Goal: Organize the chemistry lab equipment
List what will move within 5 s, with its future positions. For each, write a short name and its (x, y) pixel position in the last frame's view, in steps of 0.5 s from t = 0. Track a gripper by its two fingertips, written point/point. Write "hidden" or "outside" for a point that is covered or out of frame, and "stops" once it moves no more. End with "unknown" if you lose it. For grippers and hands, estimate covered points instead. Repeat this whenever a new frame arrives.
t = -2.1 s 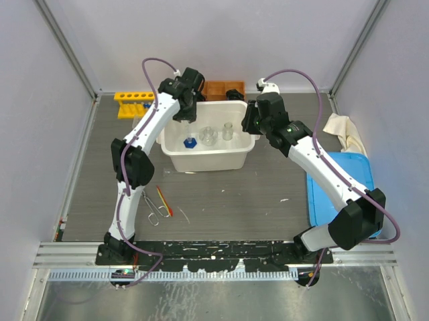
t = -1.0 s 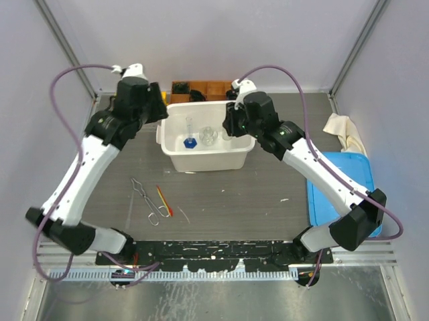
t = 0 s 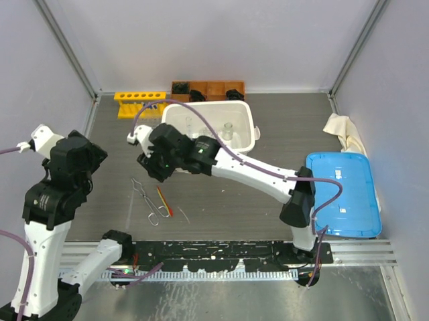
metal crucible tongs: (149, 201) (149, 201) (149, 201) (149, 201) (150, 201) (151, 200) (155, 195) (191, 157) (214, 128) (219, 118) (217, 115)
robot's left gripper: (82, 160)/(97, 145) (76, 165)/(90, 150) (81, 164)/(95, 150) (81, 166)/(96, 152) (84, 167)/(99, 153) (85, 167)/(100, 153) (92, 160)/(107, 146) (107, 140)/(122, 127) (119, 125)/(133, 113) (121, 115)/(135, 103) (126, 114)/(140, 102)
robot's right gripper: (151, 174)/(157, 165) (144, 196)/(152, 186) (139, 197)/(148, 188) (142, 198)/(150, 191) (142, 199)/(148, 193) (143, 198)/(145, 196) (145, 191)/(147, 189) (180, 150)/(182, 148) (210, 120)/(213, 118) (219, 114)/(221, 112) (215, 113)/(217, 111)

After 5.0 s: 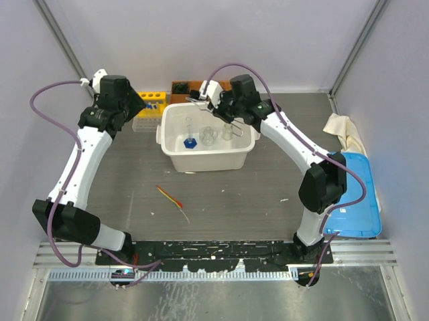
metal crucible tongs: (217, 115) (209, 122) (207, 134) (204, 140) (204, 144) (207, 144) (209, 146) (209, 147) stops
robot's right gripper: (214, 114)/(216, 111) (205, 121)/(206, 118) (205, 134)/(205, 131) (201, 144)/(201, 142) (202, 148)/(202, 146) (205, 149)/(206, 147) (208, 153)/(208, 150) (208, 154)/(208, 152) (208, 156)/(209, 154) stops

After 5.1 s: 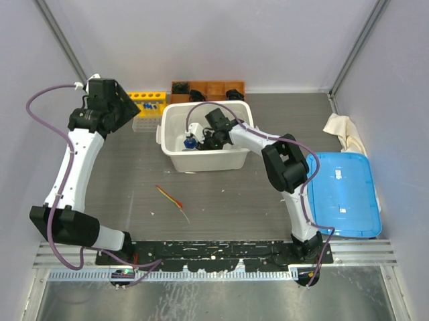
robot's left gripper: (123, 121)/(137, 110) (124, 123)/(137, 111) (125, 127)/(139, 116) (133, 145)/(146, 134) (148, 163)/(155, 156) (156, 167)/(162, 161) (159, 167)/(163, 163) (160, 172)/(164, 169) (162, 173)/(165, 170) (163, 174)/(164, 173) (163, 176)/(164, 175)
robot's right gripper: (207, 159)/(208, 153) (206, 158)/(209, 149) (210, 148)/(214, 138) (222, 119)/(230, 108) (232, 121)/(243, 111) (237, 125)/(248, 115) (238, 126)/(250, 116) (238, 127)/(250, 117) (238, 128)/(250, 117) (235, 131)/(247, 120) (224, 145)/(232, 134)

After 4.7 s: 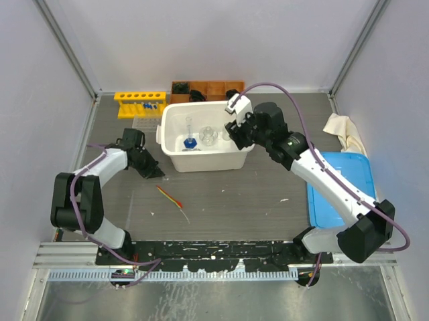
clear long-stemmed glass funnel: (182, 179) (184, 183) (185, 182) (185, 181) (186, 179) (186, 176) (186, 175) (188, 173) (192, 171) (208, 146) (208, 139)
robot's left gripper: (163, 175)/(163, 174) (163, 176)/(164, 175) (164, 176)/(165, 175) (163, 171)/(163, 170) (162, 170)/(163, 170) (162, 167)/(163, 167) (162, 166)/(163, 165) (162, 166)/(163, 165) (159, 154)/(166, 148) (161, 133)/(168, 127) (160, 131)/(167, 125)
robot's right gripper: (230, 136)/(240, 126) (222, 151)/(229, 139) (208, 169)/(213, 157) (202, 176)/(206, 162) (193, 179)/(196, 165) (188, 185)/(191, 172) (185, 180)/(186, 175) (186, 179)/(186, 177) (189, 179)/(189, 177) (209, 143)/(210, 141) (204, 129)/(204, 127)

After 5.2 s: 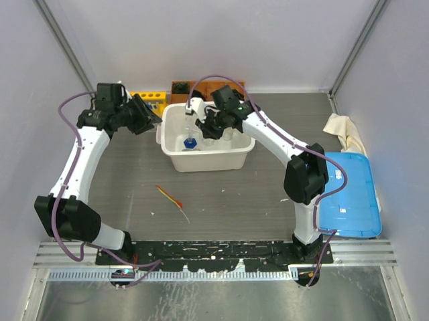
clear long-stemmed glass funnel: (208, 135) (208, 144) (208, 146) (208, 148) (208, 151) (208, 152) hidden hidden hidden hidden hidden
robot's left gripper: (154, 126)/(161, 120) (151, 124)/(158, 118) (151, 125)/(158, 119) (150, 126)/(157, 120) (150, 127)/(156, 121) (150, 128)/(157, 122) (149, 132)/(156, 125) (148, 149)/(155, 143) (149, 186)/(155, 180) (157, 195)/(163, 190) (154, 189)/(161, 183)
robot's right gripper: (204, 137)/(205, 135) (207, 149)/(208, 147) (207, 154)/(207, 153) (207, 156)/(207, 155) (207, 160)/(208, 158) (207, 162)/(209, 158) (207, 161)/(209, 157) (209, 139)/(211, 134) (229, 115)/(234, 110) (229, 131)/(234, 125) (200, 184)/(203, 175)

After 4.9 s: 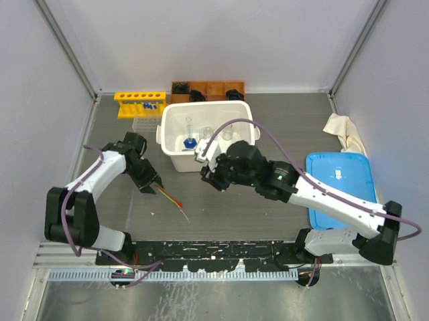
multicoloured plastic spatula set: (170, 197) hidden hidden hidden hidden hidden (182, 183) hidden (204, 136) (202, 144) (197, 146)
robot's left gripper: (155, 192)/(162, 186) (131, 170)/(140, 161) (128, 178)/(137, 168) (127, 179)/(136, 169) (124, 176)/(133, 166) (125, 174)/(134, 163) (132, 165)/(141, 155) (140, 159)/(148, 150) (139, 156)/(146, 147) (134, 156)/(141, 146) (130, 156)/(138, 146)
robot's right gripper: (202, 178)/(206, 170) (187, 203)/(190, 193) (173, 205)/(176, 195) (175, 207)/(177, 200) (175, 201)/(175, 200) (186, 200)/(186, 200) (194, 177)/(194, 177) (220, 125)/(220, 125) (213, 137)/(213, 136) (215, 144)/(215, 144) (211, 151)/(211, 151)

